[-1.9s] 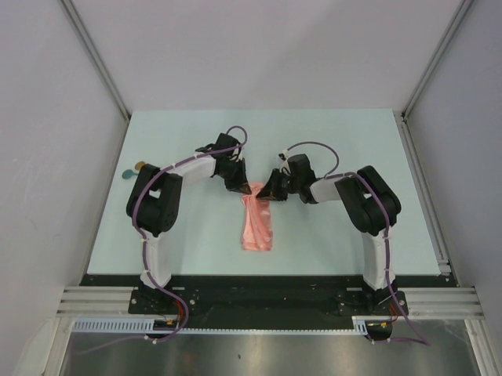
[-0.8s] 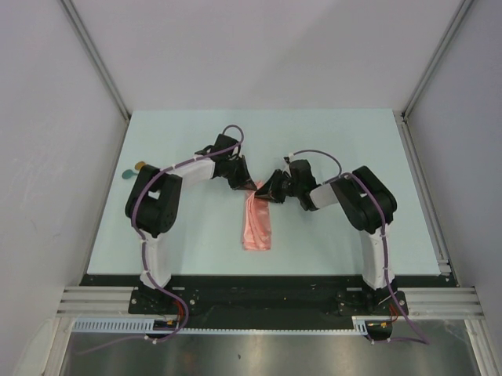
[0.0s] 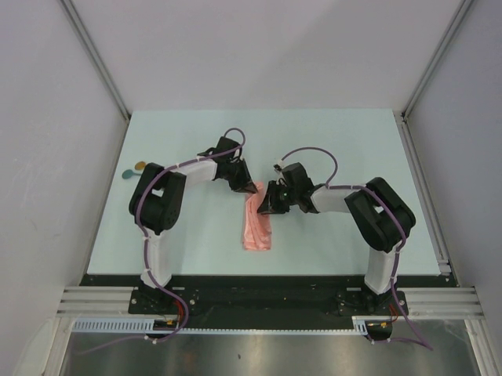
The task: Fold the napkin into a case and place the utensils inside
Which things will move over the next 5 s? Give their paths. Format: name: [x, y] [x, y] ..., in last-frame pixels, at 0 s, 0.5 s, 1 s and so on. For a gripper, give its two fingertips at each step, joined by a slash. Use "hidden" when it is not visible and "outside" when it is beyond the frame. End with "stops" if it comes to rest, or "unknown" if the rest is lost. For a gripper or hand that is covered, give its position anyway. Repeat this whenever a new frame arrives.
pink satin napkin: [257, 219] [257, 219] [257, 218] [257, 218] [257, 218] [257, 218] [256, 218] [254, 217] [242, 215] [241, 223] [247, 225]
robot's left gripper: [256, 191]/[257, 191] [250, 185]/[259, 181] [231, 192]/[240, 188] [218, 193]/[227, 190] [218, 197]/[227, 194] [220, 198]/[229, 195] [221, 198]/[229, 196] [221, 198]/[229, 195] [219, 198]/[227, 195] [215, 194]/[222, 191] [217, 195]/[225, 191]
robot's right gripper: [259, 211]/[262, 211] [259, 212]/[261, 213] [257, 213]/[260, 214] [248, 213]/[263, 212] [242, 219]/[259, 216] [246, 217]/[262, 213] [244, 219]/[259, 215] [248, 216]/[249, 216] [242, 212]/[242, 212] [237, 217]/[237, 217] [251, 223]/[251, 223]

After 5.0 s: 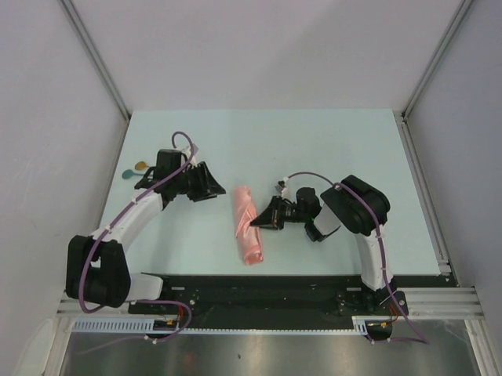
robot's left gripper: [217, 195]/[225, 191] [234, 199]/[240, 197] [238, 199]/[242, 197] [240, 199]/[243, 198] [241, 198]/[244, 197] [243, 196]/[246, 195] [248, 193]/[251, 192] [258, 192]/[260, 191] [258, 195]/[261, 194] [258, 196]/[260, 196] [253, 183]/[261, 181]
robot's right gripper: [251, 223]/[251, 223] [265, 215]/[272, 217] [257, 213]/[260, 213] [259, 215]/[262, 215] [253, 211]/[256, 210] [252, 215]/[253, 214] [261, 215]/[261, 215] [263, 214]/[266, 214] [262, 236]/[266, 235] [258, 246]/[263, 246] [264, 243]/[273, 241]

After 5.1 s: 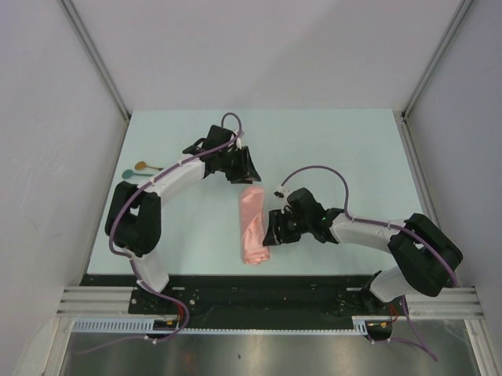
pink satin napkin: [253, 226] [253, 226] [253, 226] [254, 225] [260, 220] [271, 204] [274, 196] stops
robot's left gripper: [253, 182]/[260, 180] [246, 191]/[251, 189] [236, 188]/[240, 187] [212, 178]/[216, 176] [208, 183]/[213, 181] [212, 186]/[217, 183] [234, 182]/[239, 179] [174, 165]/[183, 155] [156, 166]/[163, 157] [146, 167]/[151, 159] [148, 166]/[149, 165]
robot's right gripper: [263, 244]/[273, 242] [245, 251]/[249, 250] [247, 259]/[251, 257] [229, 262]/[233, 260] [252, 256]/[255, 255] [287, 227]/[291, 227] [298, 215]/[302, 214] [287, 204]/[302, 204] [294, 198]/[308, 199] [304, 196]/[318, 197] [304, 195]/[318, 196]

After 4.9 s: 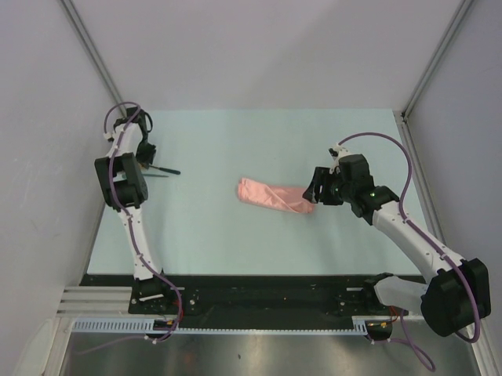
gold spoon with dark handle: [157, 168] [171, 161] [250, 178] [270, 200] [272, 206] [279, 202] [266, 185] [274, 204] [273, 203] [288, 197] [306, 194]
robot's left gripper: [147, 168]/[150, 164] [166, 156]/[166, 156] [255, 164]/[255, 164] [279, 188]/[279, 188] [273, 190]/[278, 191] [265, 201]/[283, 216] [263, 201]/[264, 202] [271, 221]/[271, 221] [270, 223]/[270, 223] [255, 186]/[256, 185] [250, 183]/[250, 183]
robot's right gripper: [304, 195]/[318, 196] [303, 194]/[317, 195] [291, 170]/[305, 175] [281, 168]/[291, 175] [280, 181]/[280, 181] [293, 180]/[293, 180] [299, 169]/[307, 179] [295, 187]/[301, 181] [292, 188]/[292, 188] [311, 189]/[311, 189] [328, 195]/[328, 195]

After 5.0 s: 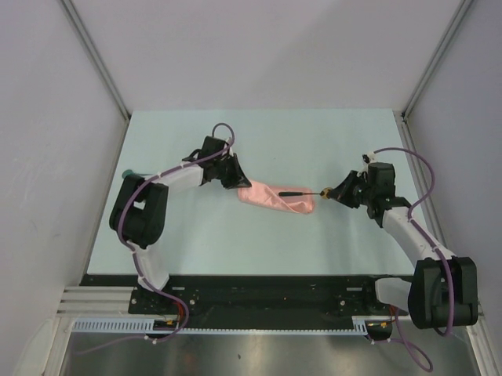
gold spoon with dark handle: [306, 193] [304, 195] [300, 194] [284, 193] [280, 191] stops
teal spoon: [141, 175] [141, 175] [141, 175] [141, 175] [141, 175] [141, 175] [141, 175] [145, 174] [151, 174] [177, 166] [242, 180]
robot's left gripper: [250, 185]/[250, 185] [246, 186]/[246, 186] [245, 188]/[245, 188] [245, 188]/[245, 188] [246, 188]/[246, 188] [223, 178]/[236, 170] [138, 185]/[147, 173] [133, 178]/[139, 167] [137, 173]/[138, 172] [176, 165]/[176, 165] [257, 174]/[257, 174]
robot's right gripper: [328, 194]/[328, 194] [327, 196]/[327, 196] [322, 194]/[322, 194] [303, 195]/[303, 195] [298, 192]/[298, 192] [296, 180]/[310, 193] [316, 170]/[336, 177] [322, 178]/[343, 184] [325, 177]/[342, 182] [311, 182]/[324, 184] [283, 165]/[296, 172]

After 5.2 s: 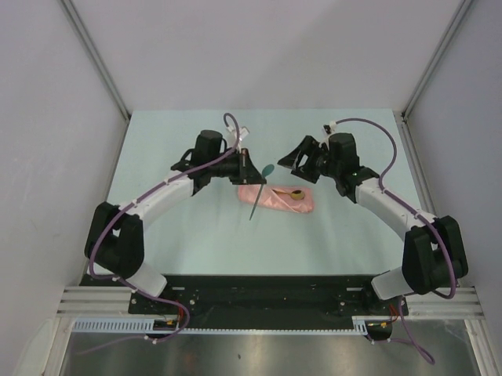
teal spoon: [261, 187] [271, 196] [282, 198] [279, 192] [273, 201] [272, 204] [276, 195] [302, 198] [317, 200] [310, 199] [303, 199]
robot's left gripper: [266, 181]/[266, 181] [275, 188]/[275, 188] [268, 197]/[282, 203] [275, 207]/[275, 207] [268, 215]/[268, 215] [267, 218]/[267, 218] [247, 189]/[252, 186] [244, 183]/[244, 183] [244, 190]/[244, 190] stops
robot's right gripper: [279, 162]/[291, 171] [272, 171]/[273, 172] [289, 177]/[289, 177] [305, 161]/[313, 173] [292, 191]/[300, 181] [285, 193]/[287, 188] [294, 188]/[294, 188] [331, 201]/[331, 201] [338, 204]/[338, 204] [330, 201]/[330, 201] [320, 202]/[320, 202]

